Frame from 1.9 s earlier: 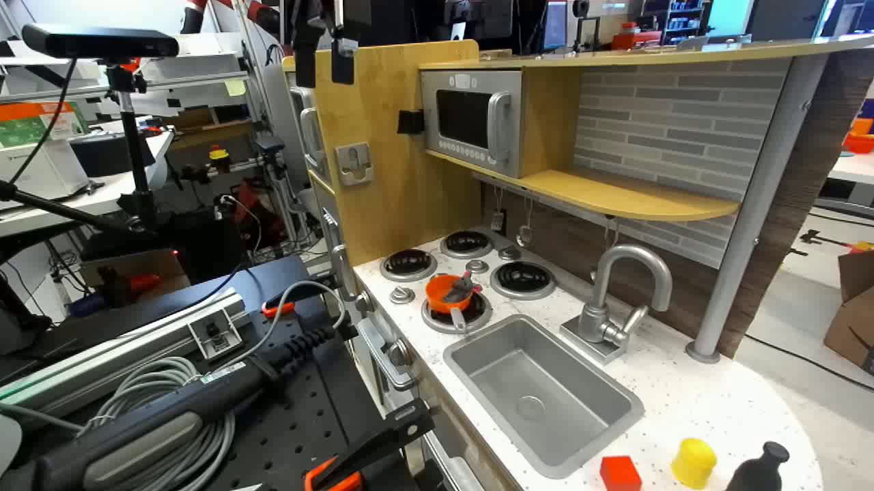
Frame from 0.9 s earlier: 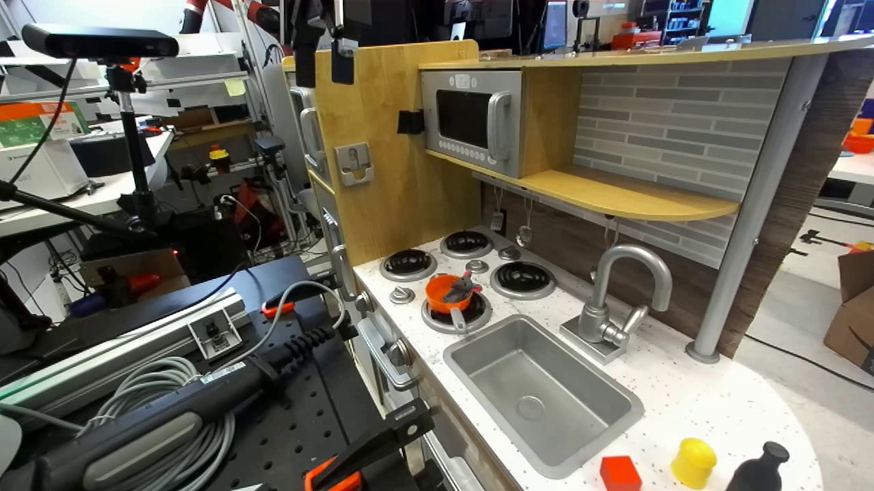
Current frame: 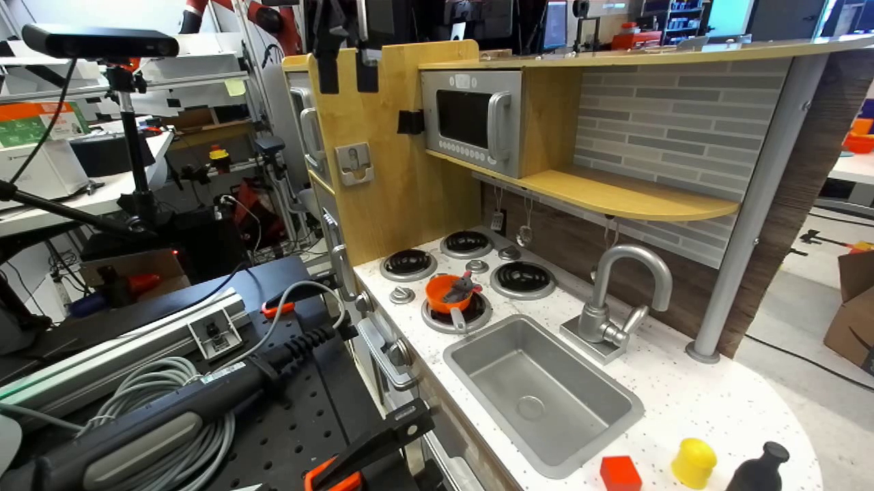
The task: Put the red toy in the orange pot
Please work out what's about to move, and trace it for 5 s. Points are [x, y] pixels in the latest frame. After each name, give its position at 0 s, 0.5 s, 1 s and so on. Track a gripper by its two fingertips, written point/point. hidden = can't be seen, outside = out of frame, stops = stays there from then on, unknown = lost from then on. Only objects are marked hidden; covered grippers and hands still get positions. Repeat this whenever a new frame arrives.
red toy block: [620, 475] [620, 475] [620, 475] [620, 475] [620, 475] [620, 475] [620, 475] [620, 475] [620, 475] [612, 464] [594, 441]
gripper: [370, 91]/[334, 94] [449, 214]/[411, 198] [506, 333]/[469, 298] [551, 399]/[516, 353] [572, 467]/[539, 407] [597, 489]/[560, 424] outside/[573, 428] outside/[581, 436] outside/[591, 444] outside/[601, 457] outside/[609, 471]

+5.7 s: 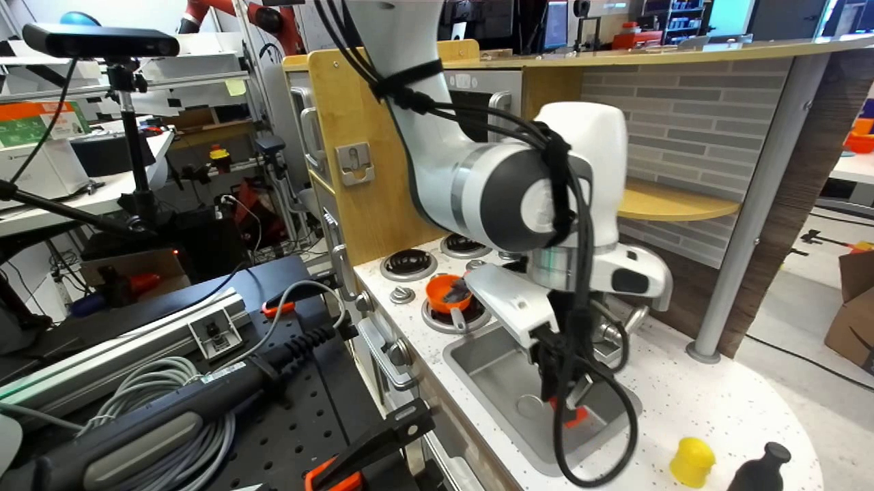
red toy block: [569, 411] [477, 331] [442, 285] stops
gripper: [568, 420]/[552, 402] [476, 336]/[463, 325] [442, 285]/[430, 278] [429, 266]/[418, 259] [437, 282]/[427, 275] [444, 276]/[429, 268] [448, 266]/[420, 251] [427, 275]/[401, 257] [432, 283]/[409, 262] [470, 294]/[446, 265] [488, 317]/[459, 284]

